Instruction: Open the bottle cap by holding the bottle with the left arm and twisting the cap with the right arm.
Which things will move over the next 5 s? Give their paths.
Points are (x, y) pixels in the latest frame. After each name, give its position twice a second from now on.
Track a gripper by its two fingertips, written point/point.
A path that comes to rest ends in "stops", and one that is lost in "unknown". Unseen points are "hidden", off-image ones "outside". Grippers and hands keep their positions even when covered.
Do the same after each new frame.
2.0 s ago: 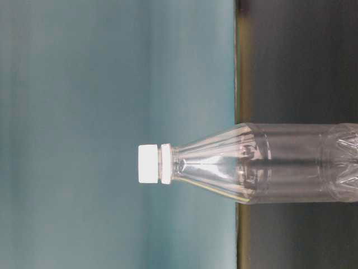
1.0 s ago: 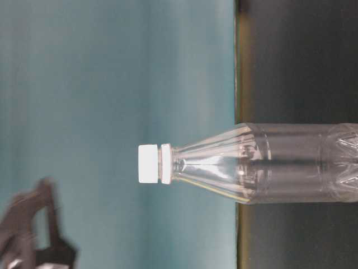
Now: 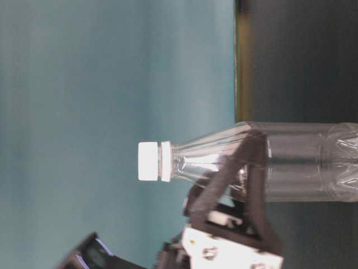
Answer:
white bottle cap: (148, 161) (148, 165) (148, 169) (147, 173) (148, 173) (148, 173) (148, 171) stops
clear plastic bottle: (268, 162) (268, 165) (268, 168) stops
left gripper: outside outside outside outside (101, 102)/(69, 140) (116, 142)/(94, 199) (147, 144)/(135, 192) (151, 152)/(142, 184) (149, 160)/(143, 178) (147, 173)/(145, 168) (146, 177)/(146, 161)
right gripper: (259, 132)/(230, 156) (314, 136)/(275, 161) (343, 141)/(302, 160) (351, 146)/(315, 154) stops

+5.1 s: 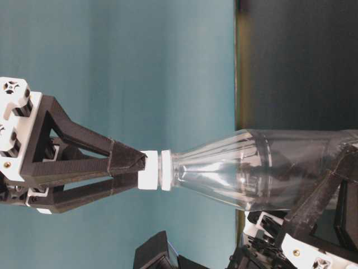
left gripper: (145, 178)/(146, 160) (144, 182)/(147, 162) (134, 189)/(141, 170) (112, 166)/(112, 178) (103, 136)/(86, 200) (127, 143)/(116, 194) (152, 150)/(146, 188) (155, 156)/(152, 183) (153, 164)/(152, 175) (153, 182)/(154, 169) (154, 188)/(156, 167)

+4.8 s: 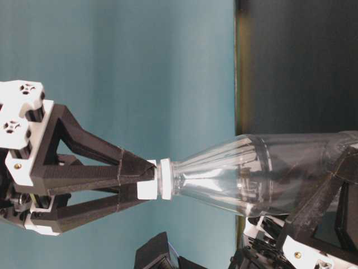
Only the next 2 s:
white bottle cap: (147, 179) (148, 171) stops
left gripper: (154, 192)/(156, 171) (155, 183)/(158, 161) (156, 189)/(163, 160) (130, 176)/(133, 147) (92, 152)/(88, 127)

